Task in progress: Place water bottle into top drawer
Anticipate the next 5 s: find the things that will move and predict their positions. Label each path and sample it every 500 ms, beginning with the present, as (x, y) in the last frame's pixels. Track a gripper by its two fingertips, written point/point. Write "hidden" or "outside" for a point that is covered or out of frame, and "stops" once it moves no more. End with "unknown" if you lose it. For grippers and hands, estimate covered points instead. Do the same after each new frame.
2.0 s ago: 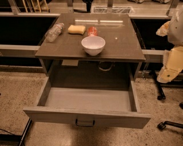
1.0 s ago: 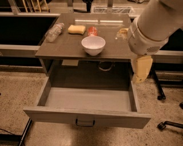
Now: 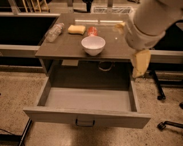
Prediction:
robot gripper: (114, 28)/(134, 77) (94, 21)/(126, 61) (90, 20)/(126, 58) (82, 11)/(119, 42) (79, 7)/(118, 35) (76, 6)/(116, 31) (67, 5)/(110, 23) (64, 10)/(104, 20) (60, 14)/(98, 17) (58, 14)/(94, 19) (54, 15)/(89, 21)

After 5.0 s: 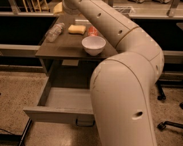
clear plastic water bottle: (55, 32) (55, 32) (55, 32) (55, 32) (55, 32) (55, 32) (55, 32) (55, 32) (55, 31) (57, 31) (63, 24)
robot gripper: (54, 15)/(89, 21) (45, 14)/(78, 21) (43, 16)/(75, 23) (44, 19)/(74, 26) (45, 21)/(73, 28) (43, 25)/(70, 31) (41, 27)/(67, 33) (42, 30)/(65, 34) (47, 32)/(62, 35) (50, 32)/(63, 34) (57, 24)/(70, 28)

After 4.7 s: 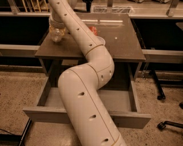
clear plastic water bottle: (57, 31) (66, 21) (69, 18) (63, 19) (61, 23) (61, 28) (61, 33) (67, 45) (73, 53) (80, 63) (86, 70)
robot gripper: (50, 32)/(64, 34) (60, 20)/(73, 25) (63, 16)/(76, 22) (59, 20)/(71, 23) (59, 26)/(69, 26) (60, 32)/(69, 30) (61, 38)/(68, 33) (69, 51)/(75, 43) (77, 59)/(80, 51) (86, 69)/(89, 61) (92, 77)/(94, 68)

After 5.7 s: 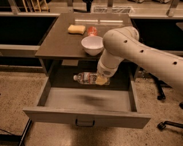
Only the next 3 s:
clear plastic water bottle: (93, 79) (90, 83) (88, 87) (86, 90) (87, 92) (88, 94) (90, 92)
robot gripper: (99, 84)/(100, 76) (96, 89)/(97, 80) (94, 93)/(95, 83) (93, 97)/(93, 86) (93, 99)/(94, 88) (95, 104)/(94, 82) (99, 104)/(99, 72)

